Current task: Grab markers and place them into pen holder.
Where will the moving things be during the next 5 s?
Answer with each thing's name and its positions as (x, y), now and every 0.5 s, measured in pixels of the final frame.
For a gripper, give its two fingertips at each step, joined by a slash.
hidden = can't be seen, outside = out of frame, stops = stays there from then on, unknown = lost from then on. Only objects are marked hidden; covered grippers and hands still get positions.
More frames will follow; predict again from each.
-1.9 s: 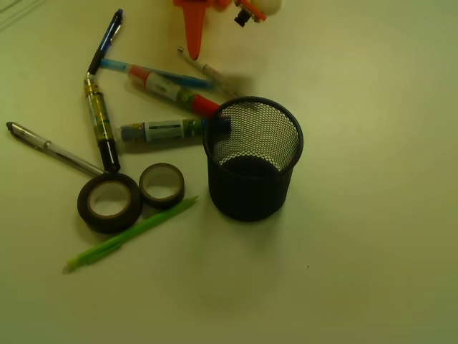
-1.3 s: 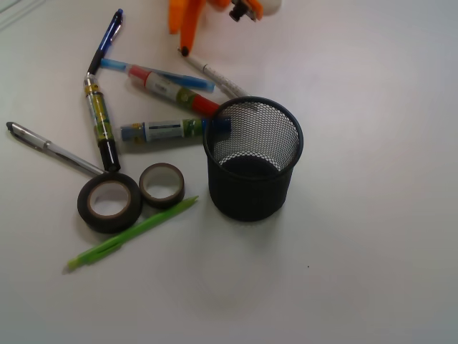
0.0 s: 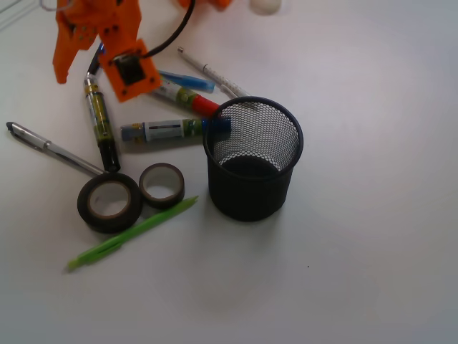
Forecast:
black-capped marker: (101, 123) (101, 123) (101, 120) (100, 113) (99, 106) (145, 52) (309, 59) (272, 82) (260, 117) (260, 155) (253, 153)
gripper: (128, 63)/(85, 82) (130, 90)/(89, 99) (128, 116)/(91, 120) (123, 122)/(112, 124) (117, 111)/(106, 113) (146, 72)/(130, 71) (321, 91)/(304, 95) (287, 111)/(272, 114) (277, 102)/(220, 106) (234, 65)/(179, 65) (168, 23)/(129, 26)

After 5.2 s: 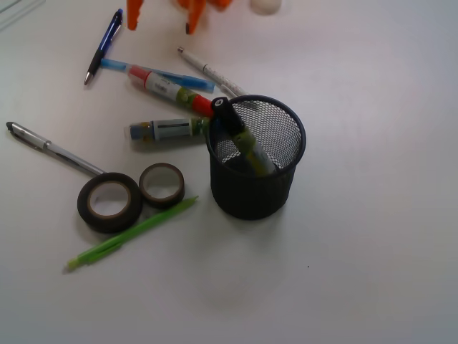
black-capped marker: (247, 142) (247, 144) (247, 144) (247, 144) (247, 145) (246, 147) (246, 150) (246, 149) (247, 147) (245, 153) (244, 159)
red-capped marker: (177, 93) (177, 93) (177, 93) (178, 93) (182, 86) (179, 55) (175, 24) (231, 33) (302, 66) (280, 94) (258, 122)
light blue pen: (157, 75) (157, 75) (157, 75) (160, 73) (171, 64) (173, 60) (176, 56) stops
gripper: (181, 37)/(143, 39) (204, 63)/(171, 76) (204, 83)/(171, 98) (201, 99)/(169, 112) (196, 104)/(187, 107) (195, 96)/(188, 99) (164, 48)/(156, 49) (304, 9)/(293, 10) (315, 92)/(305, 94) (281, 121)/(263, 124) (276, 106)/(233, 110)

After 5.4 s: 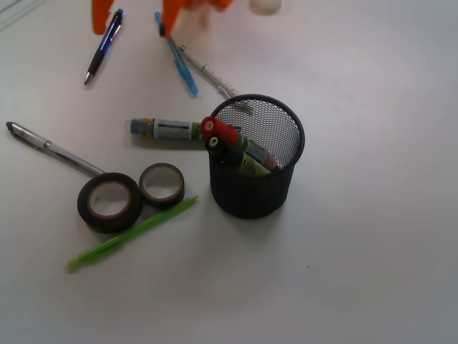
black-capped marker: (243, 163) (243, 163) (243, 163) (244, 164) (245, 164) (250, 170) stops
red-capped marker: (240, 144) (240, 144) (240, 144) (242, 145) (243, 145) (244, 150) stops
blue-capped marker: (183, 131) (183, 131) (183, 131) (185, 129) (188, 125) (171, 124) (132, 83) (147, 6) (208, 30) (269, 54) (261, 86)
gripper: (166, 47)/(124, 51) (154, 74)/(123, 91) (158, 98)/(131, 119) (175, 110)/(153, 134) (176, 110)/(167, 120) (168, 111)/(159, 118) (122, 69)/(110, 74) (144, 1)/(128, 1) (292, 60)/(276, 63) (276, 96)/(259, 99) (284, 122)/(268, 125)

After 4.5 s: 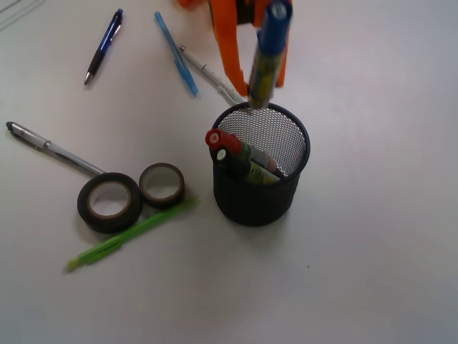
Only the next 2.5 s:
blue-capped marker: (269, 54) (261, 86) (253, 118) (246, 144) stops
gripper: (276, 96)/(259, 99) (284, 122)/(268, 125) (290, 118)/(241, 128) (245, 99)/(200, 99) (180, 43)/(172, 40) (201, 58)/(200, 58)

